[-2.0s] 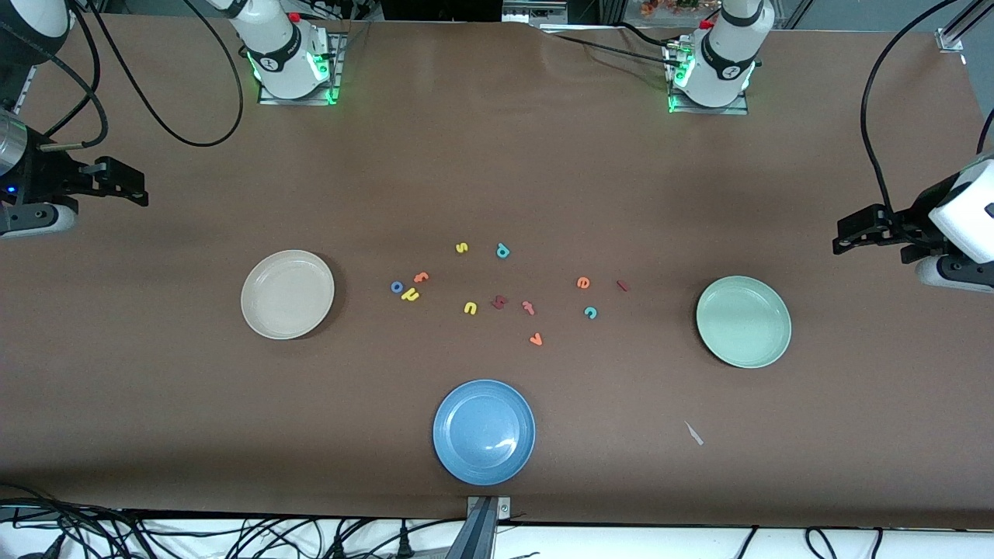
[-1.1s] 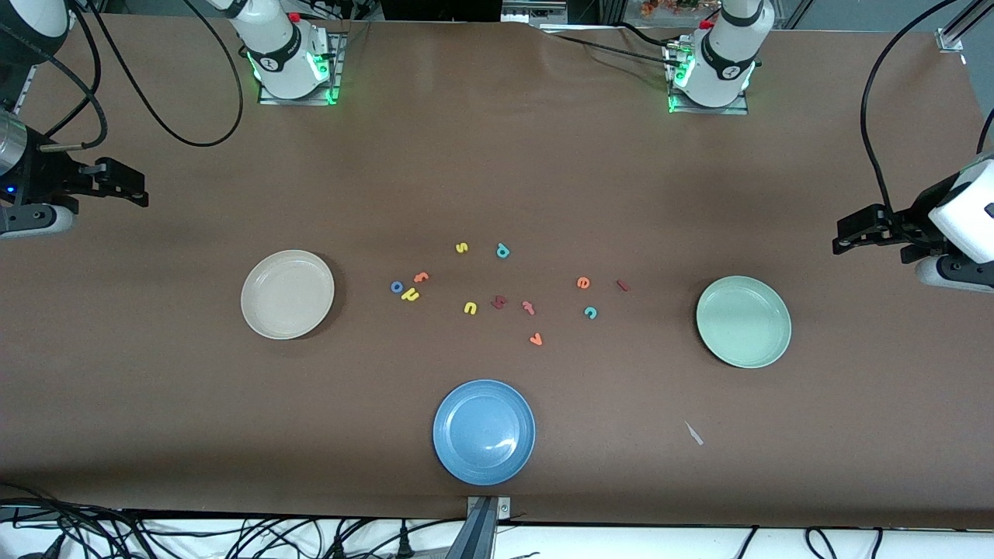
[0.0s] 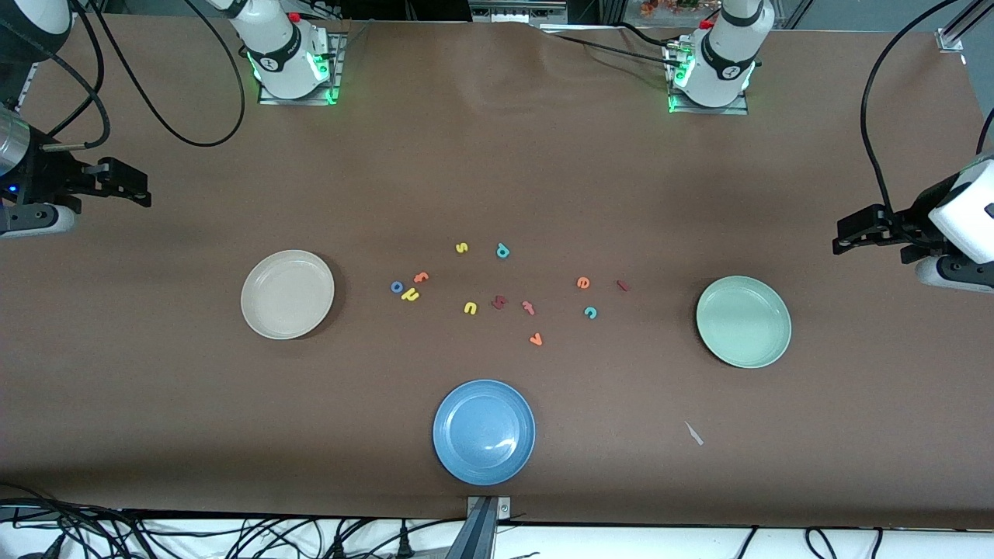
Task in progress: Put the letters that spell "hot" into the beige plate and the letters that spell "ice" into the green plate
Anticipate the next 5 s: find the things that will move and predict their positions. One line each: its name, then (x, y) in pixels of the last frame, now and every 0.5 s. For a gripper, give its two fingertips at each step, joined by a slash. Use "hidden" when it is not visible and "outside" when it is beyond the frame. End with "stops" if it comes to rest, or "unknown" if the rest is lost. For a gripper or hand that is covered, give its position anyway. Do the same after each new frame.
robot's left gripper: (836, 248)/(899, 256) (836, 248)/(899, 256) (837, 248)/(900, 256) (837, 248)/(900, 256) (836, 248)/(899, 256) (836, 248)/(899, 256) (839, 249)/(902, 257) (849, 252)/(914, 258) (861, 253)/(926, 258) stops

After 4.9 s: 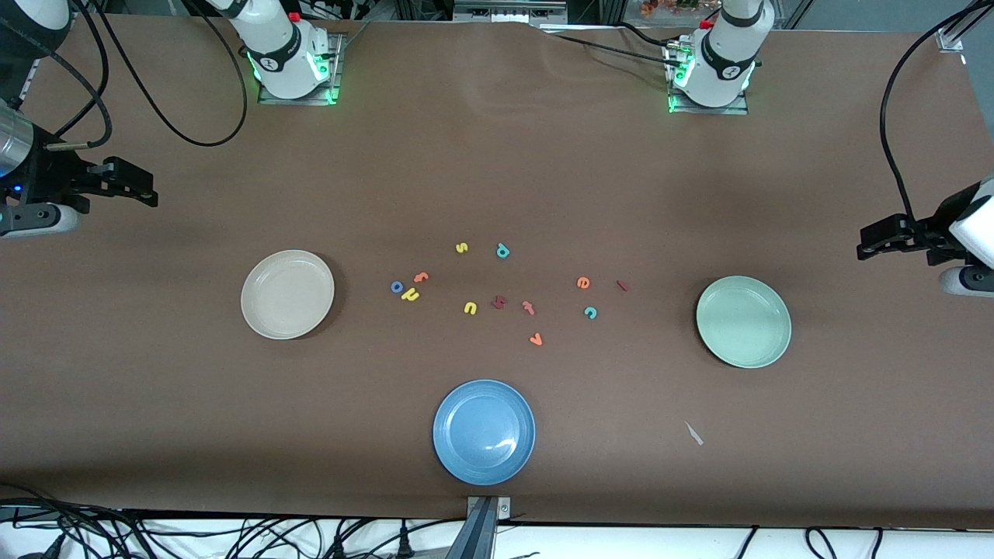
robot's left gripper: (861, 253)/(926, 258) (856, 253)/(920, 259) (844, 256)/(905, 262) (754, 268)/(805, 259) (661, 296)/(700, 274) (629, 299)/(660, 273) (620, 295)/(637, 280) (617, 292)/(632, 280) (614, 289)/(625, 279) (617, 285)/(620, 283) (673, 306)/(676, 304)

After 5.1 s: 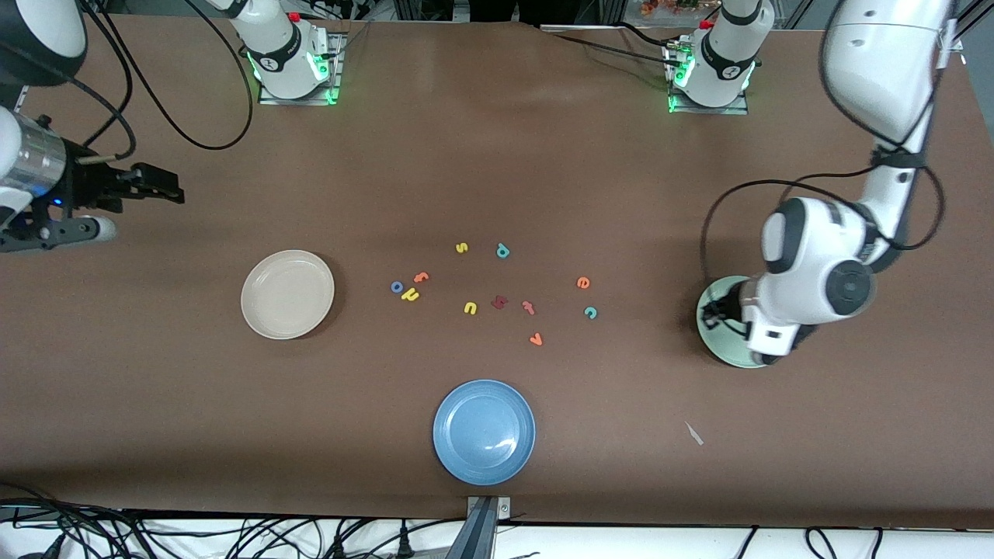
robot's left gripper: (709, 310)/(711, 308) (767, 311)/(770, 309) (758, 316)/(772, 310) (700, 338)/(737, 316) (618, 348)/(651, 322) (585, 342)/(616, 319) (580, 334)/(603, 317) (576, 328)/(596, 312) (578, 326)/(594, 312) stops
robot's right gripper: (125, 207)/(181, 199) (223, 270)/(271, 259) (307, 287)/(350, 278) (351, 284)/(394, 278) (368, 288)/(408, 282) (373, 285)/(412, 277) (364, 286)/(403, 277) (366, 287)/(403, 278) (369, 290)/(405, 281) (374, 291)/(403, 282) (383, 290)/(399, 285)

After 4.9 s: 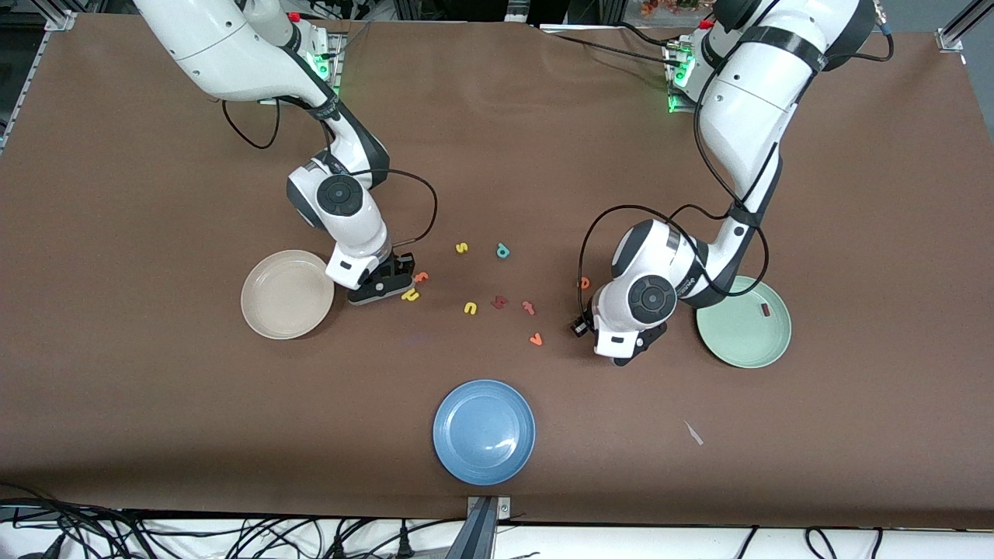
teal letter c: hidden hidden (659, 325) hidden hidden hidden (760, 329) stops
robot's left gripper: (580, 319)/(594, 308) (585, 316)/(592, 310) (633, 331)/(641, 325) (744, 315)/(753, 311) (746, 320)/(768, 313) (681, 322)/(720, 303) (592, 309)/(623, 286) (578, 296)/(600, 272) (575, 291)/(592, 271) (573, 294)/(588, 274) (574, 292)/(583, 280)
robot's right gripper: (381, 290)/(399, 285) (386, 289)/(397, 286) (353, 288)/(365, 285) (283, 298)/(296, 292) (282, 299)/(312, 286) (351, 289)/(382, 280) (387, 293)/(417, 286) (383, 303)/(414, 302) (390, 298)/(420, 298) (392, 296)/(422, 296) (398, 296)/(419, 296)

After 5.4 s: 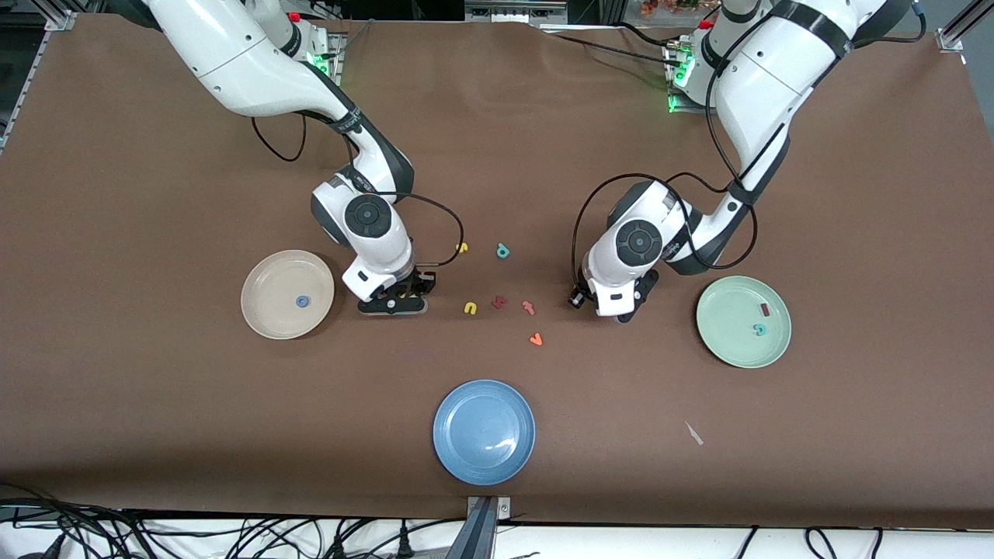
robot's left gripper: (575, 293)/(582, 282) (627, 323)/(634, 315) (732, 331)/(741, 325) (736, 333)/(759, 323) (793, 311)/(846, 301) (821, 285)/(883, 285) (834, 278)/(900, 279) (835, 275)/(901, 276) (807, 270)/(873, 272) (822, 260)/(886, 263) (816, 256)/(879, 260)
robot's right gripper: (400, 296)/(417, 296) (360, 301)/(378, 299) (300, 280)/(319, 276) (285, 277)/(321, 270) (331, 265)/(373, 261) (392, 269)/(432, 263) (397, 279)/(435, 269) (402, 279)/(436, 269) (410, 279)/(433, 272) (417, 278)/(427, 275) (412, 282)/(426, 278)

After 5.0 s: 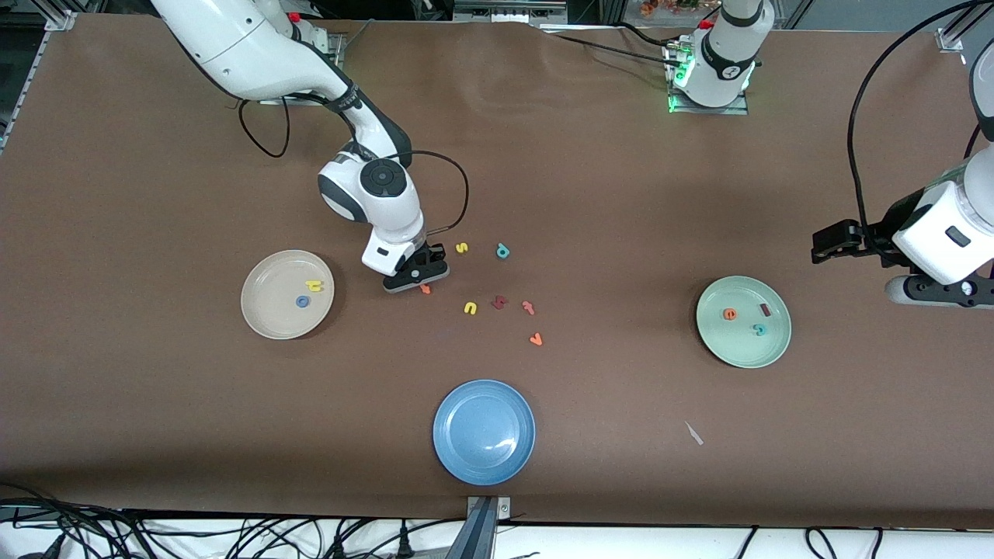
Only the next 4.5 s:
orange letter t: (424, 287) (426, 289) (426, 289) hidden hidden hidden hidden (278, 273) stops
robot's right gripper: (412, 282)/(425, 278) (406, 288)/(434, 280) (417, 287)/(430, 284) (418, 290)/(425, 288) (367, 291)/(375, 288) (261, 282)/(269, 279) (250, 279)/(284, 266) (231, 272)/(270, 260) (159, 225)/(217, 211) (109, 190)/(173, 180)

